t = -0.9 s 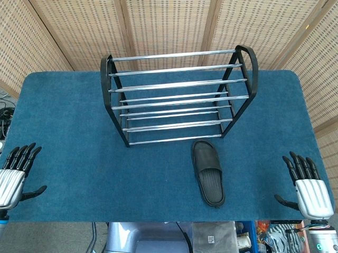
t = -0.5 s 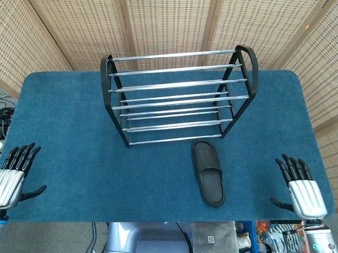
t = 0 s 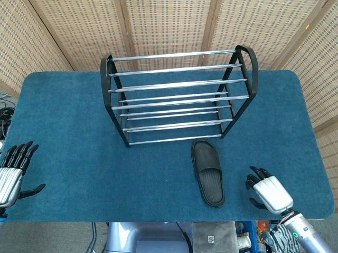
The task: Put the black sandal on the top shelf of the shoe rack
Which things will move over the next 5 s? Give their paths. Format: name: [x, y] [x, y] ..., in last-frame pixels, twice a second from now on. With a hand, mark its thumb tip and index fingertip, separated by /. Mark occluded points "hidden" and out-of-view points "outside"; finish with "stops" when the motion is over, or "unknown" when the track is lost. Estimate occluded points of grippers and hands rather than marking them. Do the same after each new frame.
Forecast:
black sandal: [208, 173] [208, 173] [205, 174] [205, 174] [205, 174] [205, 174] [208, 177] [212, 181] [206, 168] [198, 133] [200, 108]
right robot hand: [250, 199]/[247, 188] [237, 203]/[230, 191] [216, 209]/[208, 193] [203, 211]/[178, 186] [200, 206]/[181, 190] [201, 199]/[185, 188] [203, 201]/[191, 193] [211, 210]/[198, 204] [207, 201]/[193, 195] [200, 165]/[184, 160] [200, 141]/[184, 136]

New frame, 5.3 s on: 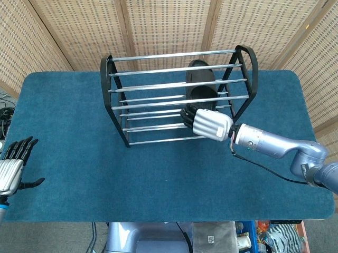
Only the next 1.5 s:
black sandal: [202, 96] [195, 103] stops
right robot hand: [201, 129]/[185, 124] [203, 149]/[183, 138] [238, 171]/[226, 150] [275, 181]/[276, 144]

